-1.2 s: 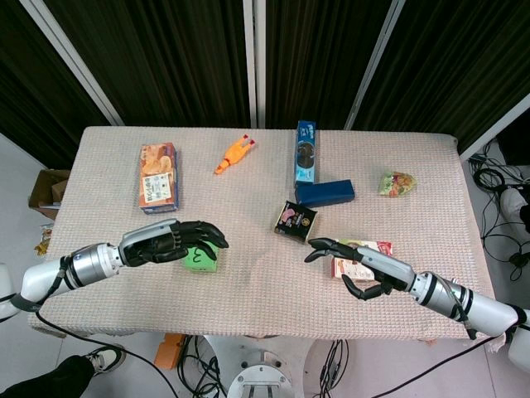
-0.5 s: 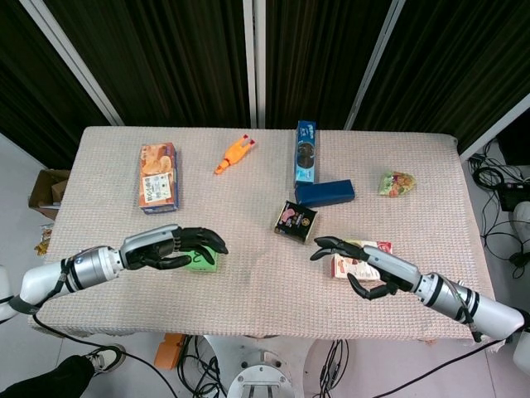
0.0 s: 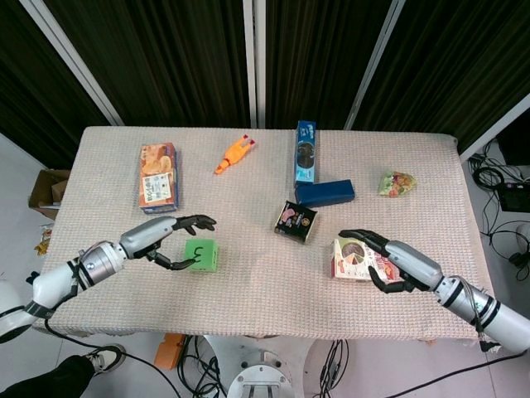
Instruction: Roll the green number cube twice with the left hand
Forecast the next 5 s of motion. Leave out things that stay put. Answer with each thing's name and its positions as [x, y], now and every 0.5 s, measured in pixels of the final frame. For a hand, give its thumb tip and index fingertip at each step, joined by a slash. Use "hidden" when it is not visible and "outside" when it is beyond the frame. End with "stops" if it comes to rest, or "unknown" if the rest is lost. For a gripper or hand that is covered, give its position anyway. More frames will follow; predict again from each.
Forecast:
green number cube: [200, 255] [200, 255] [200, 255] [200, 255] [200, 255] [206, 256] [218, 254] [225, 251] [213, 254] [204, 256] [205, 256]
left robot hand: [195, 260]/[216, 222] [176, 244]/[195, 203] [185, 258]/[201, 216] [181, 274]/[200, 230] [194, 276]/[212, 227] [206, 271]/[221, 223] [217, 267]/[225, 219] [219, 263]/[220, 214] [211, 269]/[211, 218] [203, 276]/[206, 223] [198, 281]/[210, 230]
right robot hand: [370, 267]/[339, 235] [422, 252]/[407, 215] [443, 241]/[436, 203] [439, 242]/[431, 204] [439, 243]/[432, 205] [440, 244]/[433, 207] [440, 244]/[432, 208] [435, 245]/[427, 209] [434, 245]/[426, 209] [437, 246]/[433, 207] [442, 250]/[445, 204]

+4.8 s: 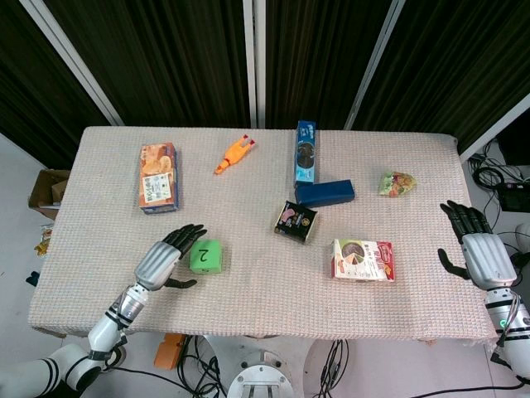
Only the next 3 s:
green number cube: [205, 256] [205, 256] [205, 256] [210, 255] [222, 252] [214, 250] [204, 255]
left robot hand: [197, 282]/[207, 231] [200, 279]/[215, 228] [202, 276]/[220, 225] [211, 269]/[224, 221] [221, 265]/[221, 216] [209, 261]/[202, 213] [196, 266]/[190, 217]
right robot hand: [439, 249]/[441, 205] [447, 253]/[452, 202] [446, 252]/[449, 202] [444, 253]/[447, 204] [439, 256]/[444, 207] [437, 257]/[441, 208] [437, 258]/[441, 210]

